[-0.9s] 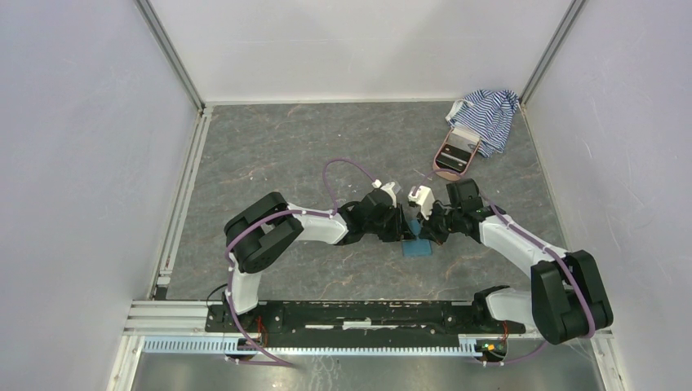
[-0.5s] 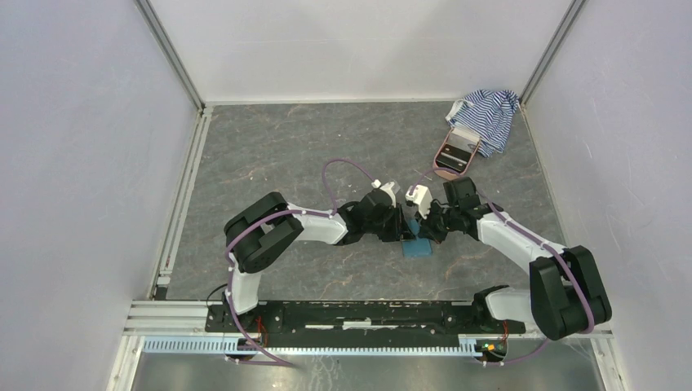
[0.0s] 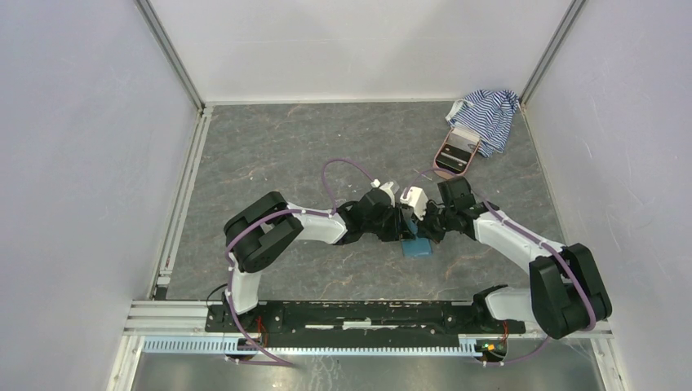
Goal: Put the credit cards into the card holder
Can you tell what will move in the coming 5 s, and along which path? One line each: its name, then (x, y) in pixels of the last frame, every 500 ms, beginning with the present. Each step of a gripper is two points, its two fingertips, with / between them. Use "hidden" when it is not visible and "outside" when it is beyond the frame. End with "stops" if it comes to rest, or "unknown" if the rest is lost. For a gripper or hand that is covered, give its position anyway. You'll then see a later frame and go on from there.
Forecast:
robot's left gripper: (411, 238)/(413, 238) (411, 238)/(413, 238) (410, 238)/(412, 237) (404, 236)/(407, 235) (399, 236)/(402, 236) (395, 239)/(399, 238) (395, 235)/(399, 234) (387, 232)/(391, 231) (383, 233)/(387, 233) (381, 233)/(386, 233) (384, 237)/(393, 236)
robot's right gripper: (417, 234)/(417, 234) (417, 235)/(417, 235) (416, 236)/(416, 236) (415, 236)/(415, 236) (416, 237)/(416, 237) (415, 245)/(415, 237) (414, 244)/(414, 233) (416, 237)/(416, 237) (417, 238)/(417, 238) (415, 239)/(415, 239) (423, 222)/(424, 221)

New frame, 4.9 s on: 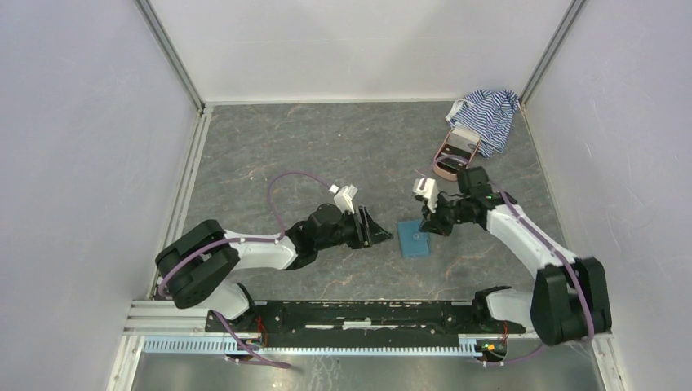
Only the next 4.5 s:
blue card holder: (414, 239) (414, 239) (414, 238) (413, 234) (403, 225) (397, 219) stops
robot's left gripper: (382, 237)/(392, 236) (396, 238)/(406, 237) (398, 241)/(407, 239) (404, 238)/(404, 237) (379, 218)/(385, 216) (338, 172)/(363, 172) (309, 155)/(334, 160) (311, 168)/(335, 175) (307, 171)/(331, 179) (309, 172)/(331, 180)
robot's right gripper: (419, 228)/(419, 228) (436, 217)/(437, 215) (435, 218)/(436, 216) (436, 219)/(437, 216) (436, 219)/(437, 217) (448, 207)/(449, 204) (460, 164)/(486, 135) (460, 155)/(491, 125) stops

